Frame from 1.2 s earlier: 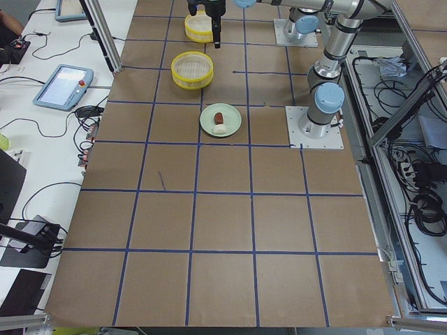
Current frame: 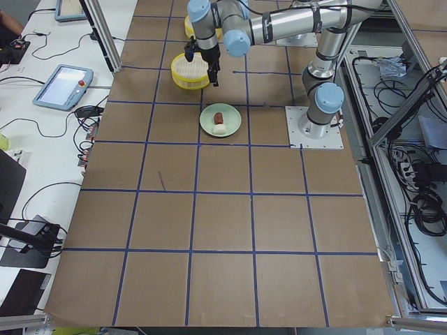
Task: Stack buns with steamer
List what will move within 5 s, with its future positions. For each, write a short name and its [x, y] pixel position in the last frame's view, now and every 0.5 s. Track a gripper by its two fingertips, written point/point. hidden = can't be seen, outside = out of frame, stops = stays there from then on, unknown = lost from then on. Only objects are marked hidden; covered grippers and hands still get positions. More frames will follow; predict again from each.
white bun: [219, 129] [219, 129] [219, 129] [219, 128] [218, 128] [209, 113] [195, 89] [185, 74] stops
yellow steamer basket: [203, 27] [203, 27] [203, 27] [203, 27] [203, 27] [202, 23] [200, 17] [198, 13] [196, 11] [192, 16] [189, 29]
right gripper: [216, 87]/[215, 82] [214, 110]/[217, 106] [212, 131]/[219, 128] [212, 129]/[220, 127] [212, 127]/[220, 126] [204, 112]/[213, 113] [191, 89]/[202, 91] [186, 74]/[194, 76] [193, 72]/[193, 70] [202, 82]/[200, 80] [213, 107]/[217, 108]
left gripper: outside outside [202, 6]/[202, 2] [203, 10]/[203, 7] [205, 15]/[205, 12] [204, 13]/[204, 11] [201, 8]/[202, 5] [200, 4]/[200, 1] outside outside [195, 19]/[196, 16]

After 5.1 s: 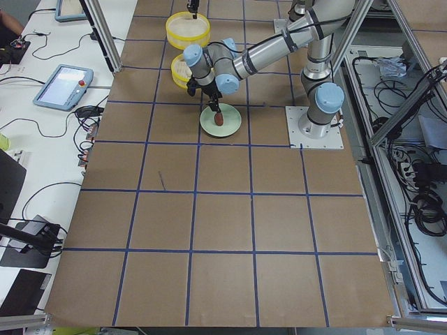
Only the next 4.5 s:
brown bun: [219, 119] [218, 119] [217, 119] [211, 101] [205, 80] [199, 59] [200, 62] stops
yellow steamer basket: [188, 31] [189, 42] [190, 54] [191, 58] stops
right gripper: [214, 112]/[219, 112] [214, 115]/[219, 116] [213, 119]/[219, 119] [209, 103]/[213, 101] [205, 82]/[205, 79] [200, 63]/[198, 58] [200, 61]/[198, 56] [200, 58]/[198, 54] [201, 55]/[199, 51] [201, 51]/[200, 47]
left gripper: [195, 19]/[196, 16] [197, 31]/[197, 28] [199, 44]/[199, 40] [199, 45]/[200, 41] [199, 43]/[199, 39] [198, 41]/[199, 37] outside outside outside outside

